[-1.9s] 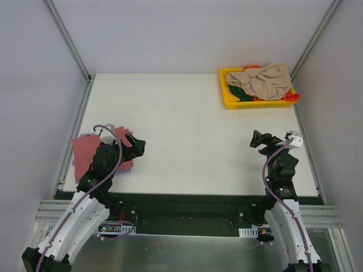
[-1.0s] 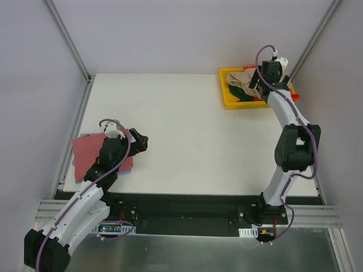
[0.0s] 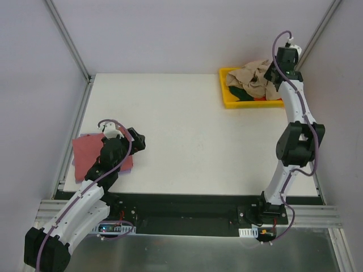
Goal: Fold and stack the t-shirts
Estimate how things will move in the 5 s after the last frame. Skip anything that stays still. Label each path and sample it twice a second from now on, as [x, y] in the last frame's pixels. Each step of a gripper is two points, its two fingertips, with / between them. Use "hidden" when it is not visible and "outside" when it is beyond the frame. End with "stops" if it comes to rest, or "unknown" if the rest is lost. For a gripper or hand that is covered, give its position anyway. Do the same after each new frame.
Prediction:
tan t-shirt: [259, 79] [231, 95] [206, 128] [207, 154] [207, 154] [207, 154] [207, 153] [208, 152] [213, 154] [216, 154] [205, 135]
robot's left gripper: [125, 141]/[143, 136] [128, 143]/[146, 138] [130, 144]/[147, 139] [133, 148]/[149, 143] [148, 156]/[163, 152] [166, 168]/[180, 169] [169, 176]/[180, 177] [172, 175]/[182, 176] [169, 171]/[180, 172] [184, 170]/[185, 170] [160, 101]/[161, 101]
robot's right gripper: [271, 75]/[271, 75] [266, 44]/[266, 44] [235, 73]/[235, 73] [234, 130]/[254, 134] [222, 157]/[238, 156] [204, 170]/[219, 166] [199, 179]/[208, 174] [215, 165]/[215, 165] [250, 154]/[250, 154] [256, 156]/[256, 156] [271, 113]/[271, 113]

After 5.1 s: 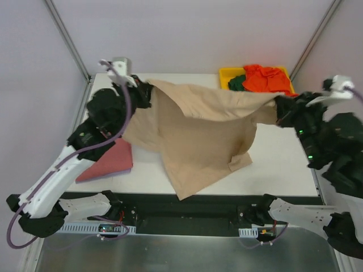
tan t-shirt: [201, 129] [192, 112] [193, 104] [198, 85] [187, 125] [185, 132] [186, 135] [192, 140] [191, 136] stops
robot's left gripper: [151, 82]/[152, 82] [101, 48]/[102, 49] [141, 24]/[142, 24] [111, 56]/[112, 56] [116, 145]/[129, 142] [139, 140]/[158, 137] [150, 150]/[168, 147] [160, 127]/[178, 125] [172, 104]/[190, 104] [147, 158]/[166, 157] [135, 173]/[148, 167]
robot's right gripper: [278, 95]/[278, 95] [308, 69]/[308, 69] [265, 28]/[265, 28] [279, 74]/[279, 74] [209, 185]/[210, 185] [200, 139]/[217, 137] [192, 130]/[208, 130] [185, 167]/[201, 166] [201, 145]/[218, 148] [230, 157]/[247, 164] [232, 162]/[250, 170]

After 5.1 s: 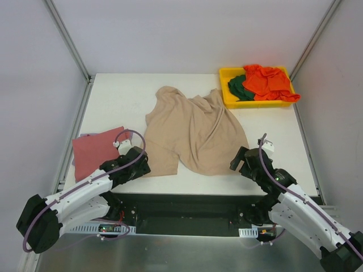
robot's left gripper: [134, 173]/[147, 168] [135, 169]/[139, 167] [140, 173]/[146, 170] [141, 178]/[147, 175] [146, 176]/[147, 176] [147, 171]/[147, 171] [148, 165]/[149, 165] stops
robot's right gripper: [232, 163]/[250, 170] [233, 163]/[251, 171] [234, 163]/[251, 171] [234, 164]/[252, 171] [235, 163]/[252, 171] [237, 164]/[255, 172] [241, 166]/[259, 174] [243, 166]/[261, 175] [244, 166]/[262, 176] [247, 166]/[264, 176] [245, 169]/[260, 177]

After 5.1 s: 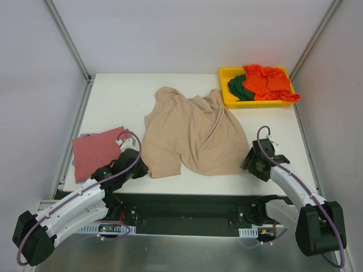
tan t-shirt: [192, 135] [192, 135] [193, 131] [194, 124] [191, 133] [195, 151] [201, 164] [204, 165] [204, 167] [204, 171] [204, 172]
robot's left gripper: [147, 168]/[148, 168] [146, 167]/[147, 167] [144, 153]/[144, 153] [97, 82]/[98, 82] [28, 39]/[29, 39] [141, 26]/[141, 26] [162, 94]/[163, 94] [158, 97]/[159, 97] [155, 113]/[155, 113] [148, 134]/[149, 134] [146, 155]/[146, 155]
robot's right gripper: [245, 168]/[258, 176] [249, 169]/[252, 171] [250, 156]/[250, 156] [298, 99]/[298, 99] outside [297, 87]/[297, 87] [266, 123]/[266, 123] [269, 120]/[269, 120] [277, 125]/[277, 125] [280, 132]/[280, 132] [279, 143]/[280, 143]

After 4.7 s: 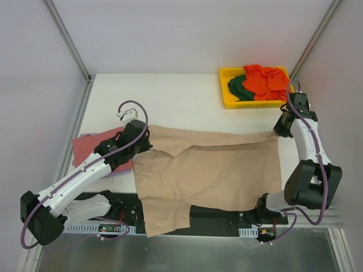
robot's left gripper: [148, 141]/[149, 141] [140, 160]/[152, 156] [146, 145]/[164, 140] [156, 146]/[172, 141] [156, 145]/[171, 139] [156, 145]/[172, 139] [156, 145]/[171, 138] [155, 144]/[170, 137] [155, 144]/[169, 137] [152, 146]/[168, 139] [151, 140]/[168, 135]
robot's right gripper: [280, 134]/[280, 134] [276, 144]/[289, 151] [217, 146]/[235, 146] [179, 157]/[188, 153] [177, 159]/[185, 156] [176, 159]/[183, 157] [175, 156]/[178, 155] [181, 156]/[181, 156] [189, 165]/[190, 165] [190, 172]/[207, 168] [227, 148]/[246, 152]

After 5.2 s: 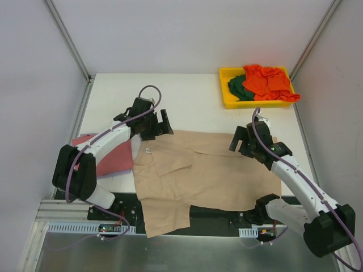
tan t-shirt: [204, 172] [204, 169] [201, 153] [201, 150] [201, 148] [201, 148] [201, 148] [201, 148] [203, 146] [205, 144] [205, 143]
robot's left gripper: [156, 138]/[173, 132] [156, 140]/[173, 134] [157, 121]/[172, 115] [151, 120]/[168, 115] [146, 172]/[165, 170] [146, 193]/[165, 192] [146, 203]/[160, 203] [151, 201]/[152, 201] [157, 182]/[158, 182] [156, 166]/[157, 166] [158, 160]/[158, 160]
robot's right gripper: [231, 146]/[250, 152] [231, 142]/[246, 150] [230, 127]/[245, 136] [237, 126]/[253, 134] [248, 142]/[266, 152] [251, 143]/[268, 152] [254, 144]/[271, 154] [259, 147]/[276, 159] [256, 166]/[270, 182] [254, 169]/[265, 183] [260, 174]/[261, 175]

